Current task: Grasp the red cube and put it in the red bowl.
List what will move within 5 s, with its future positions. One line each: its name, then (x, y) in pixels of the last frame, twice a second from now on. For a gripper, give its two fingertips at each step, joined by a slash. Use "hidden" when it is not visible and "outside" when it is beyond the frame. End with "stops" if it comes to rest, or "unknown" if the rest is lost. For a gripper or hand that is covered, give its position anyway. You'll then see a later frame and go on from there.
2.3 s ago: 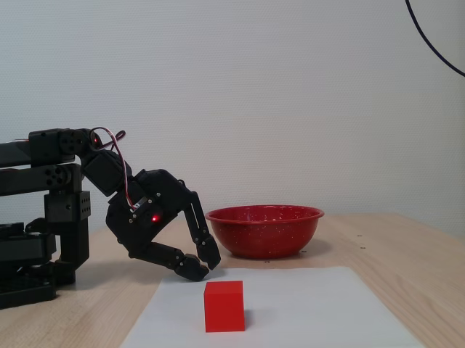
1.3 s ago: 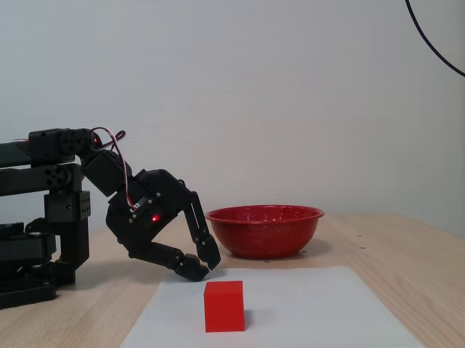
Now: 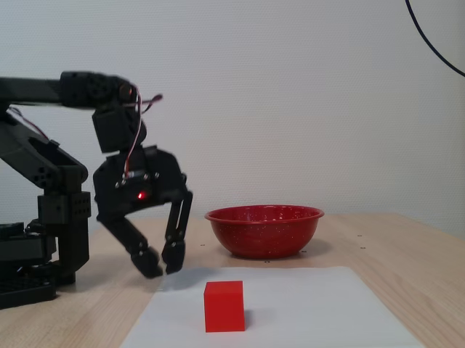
red cube: (225, 307) (225, 307) (225, 307) (225, 307) (225, 307) (225, 307) (225, 307) (225, 307) (225, 307) (239, 305) (252, 270)
black robot gripper: (158, 276)/(170, 273) (174, 243)/(191, 240) (184, 218)/(214, 213) (170, 231)/(241, 218) (168, 261)/(257, 252) (167, 292)/(273, 285) (169, 308)/(282, 302) (174, 315)/(285, 310) (179, 320)/(285, 314) (211, 321)/(272, 318) (227, 285)/(279, 282)

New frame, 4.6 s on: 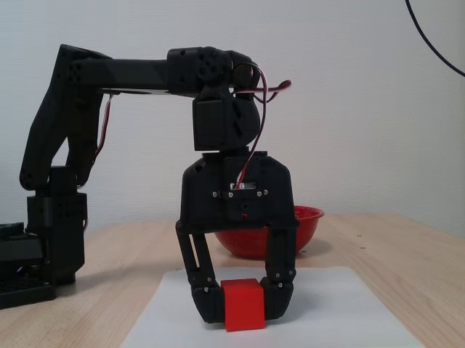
red cube: (243, 304) (254, 262) (276, 214) (276, 176) (268, 166) (268, 185) (272, 212) hidden hidden hidden hidden
black robot gripper: (219, 321)/(270, 318) (229, 276)/(281, 273) (255, 227)/(297, 218) (262, 190)/(293, 178) (258, 181)/(282, 167) (257, 198)/(281, 186) (254, 223)/(282, 213) (247, 198)/(271, 189) (242, 162)/(250, 157) (224, 174)/(234, 169) (212, 226)/(223, 219)

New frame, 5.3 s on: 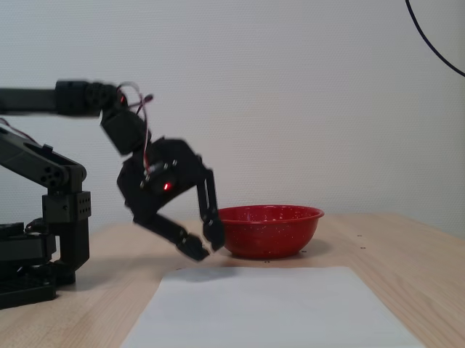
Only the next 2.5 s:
black robot gripper: (205, 257)/(216, 249) (224, 257)/(233, 247) (226, 260)/(234, 250) (209, 273)/(217, 266) (206, 276)/(213, 270) (206, 276)/(213, 270)

